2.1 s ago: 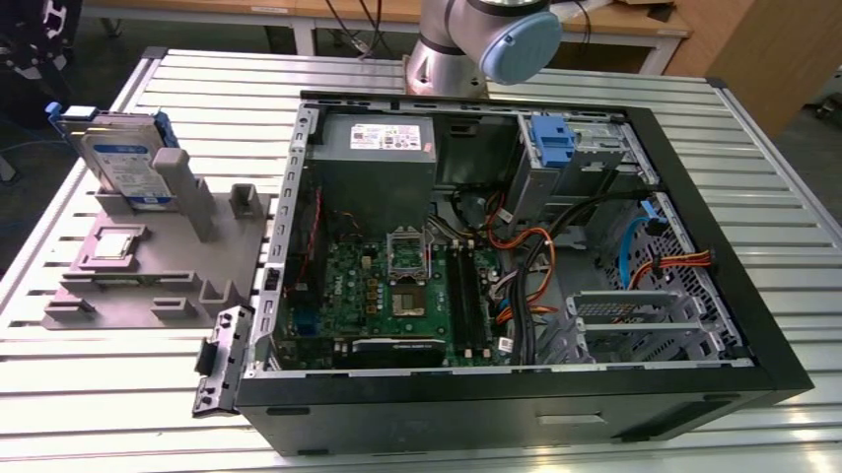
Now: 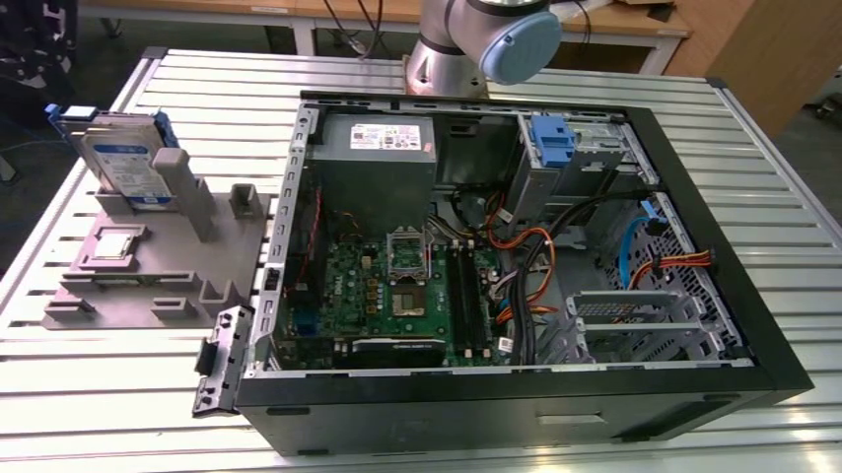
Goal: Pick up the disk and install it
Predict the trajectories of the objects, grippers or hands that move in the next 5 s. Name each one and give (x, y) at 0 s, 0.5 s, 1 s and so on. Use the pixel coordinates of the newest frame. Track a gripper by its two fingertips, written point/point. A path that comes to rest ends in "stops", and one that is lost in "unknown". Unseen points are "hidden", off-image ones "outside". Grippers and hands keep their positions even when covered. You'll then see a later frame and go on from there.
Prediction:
gripper: (64, 99)/(62, 101) (73, 94)/(54, 108) (77, 92)/(51, 114) (79, 92)/(54, 118) (83, 91)/(59, 115) (85, 94)/(63, 119) (86, 99)/(66, 124) (87, 102)/(68, 127) (88, 106)/(69, 132) (91, 111)/(72, 136) (95, 117)/(77, 143)

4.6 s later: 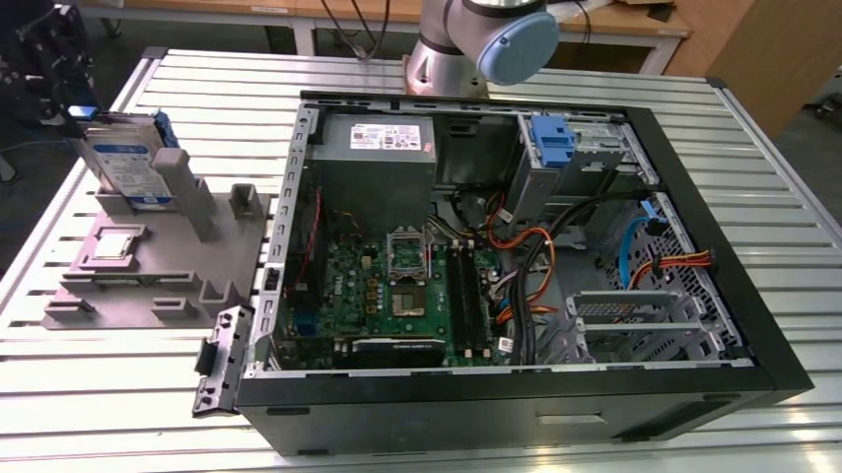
gripper: (91, 112)/(73, 138) (95, 118)/(78, 144) (99, 123)/(82, 149) (102, 126)/(85, 151) stops

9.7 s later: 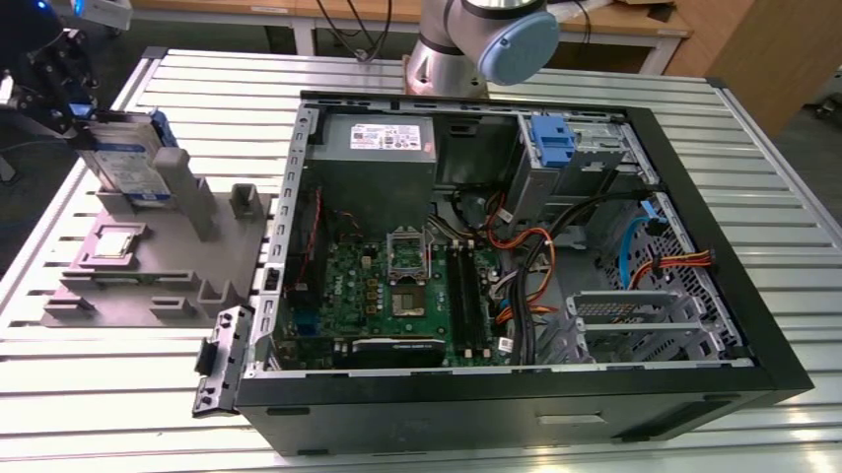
hard disk in blue caddy: (125, 156) (124, 155) (124, 154) (123, 153) (122, 150) (121, 147) (119, 144) (117, 141) (116, 138) stops
gripper: (95, 132)/(84, 148) (94, 131)/(83, 147) (93, 129)/(82, 146) (92, 127)/(81, 144) (90, 125)/(79, 141) (88, 121)/(77, 137) (85, 118)/(74, 134) (83, 114)/(72, 131) (81, 110)/(69, 127) (79, 107)/(67, 124) (77, 104)/(65, 120)

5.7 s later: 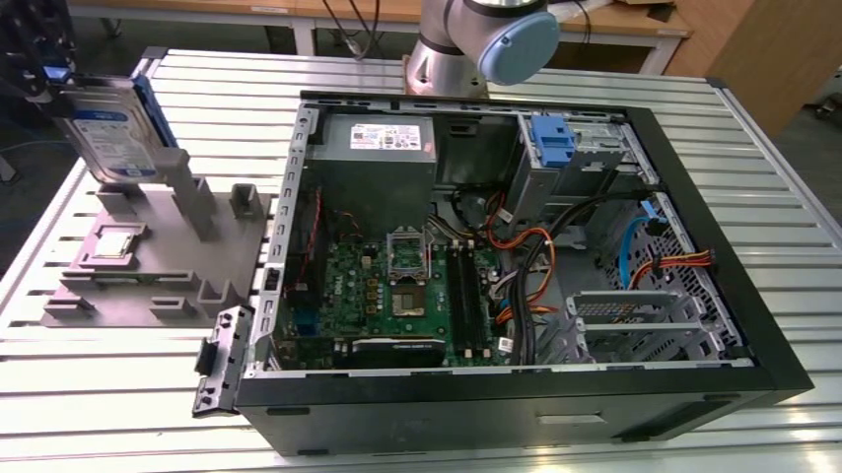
hard disk in blue caddy: (111, 129) (109, 124) (108, 121) (107, 119) (105, 116) (103, 112) (103, 108) (102, 107) stops
gripper: (74, 99)/(62, 116) (71, 96)/(59, 112) (68, 91)/(56, 108) (66, 88)/(54, 104) (64, 84)/(51, 101) (62, 81)/(49, 97) (60, 78)/(47, 94) (60, 77)/(46, 94) (58, 74)/(44, 91) stops

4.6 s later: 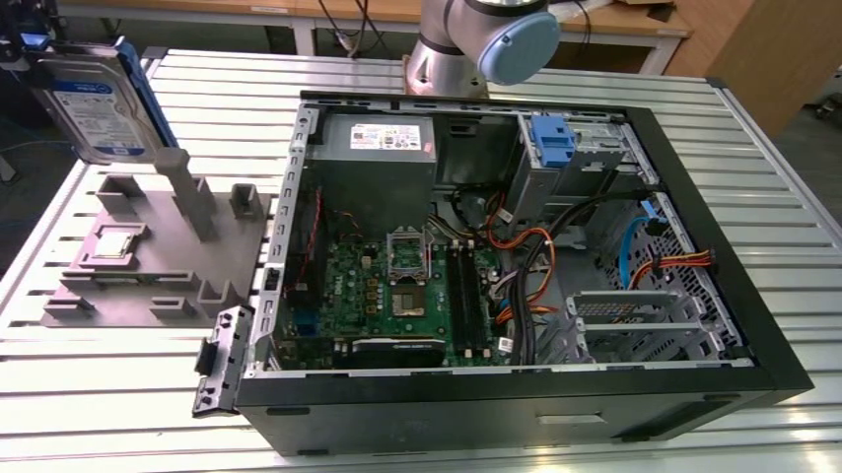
gripper: (55, 71)/(42, 87) (54, 69)/(41, 85) (54, 68)/(40, 84) (53, 67)/(40, 83) (52, 65)/(38, 81) (51, 63)/(37, 79) (50, 61)/(36, 78) (49, 60)/(35, 77) stops

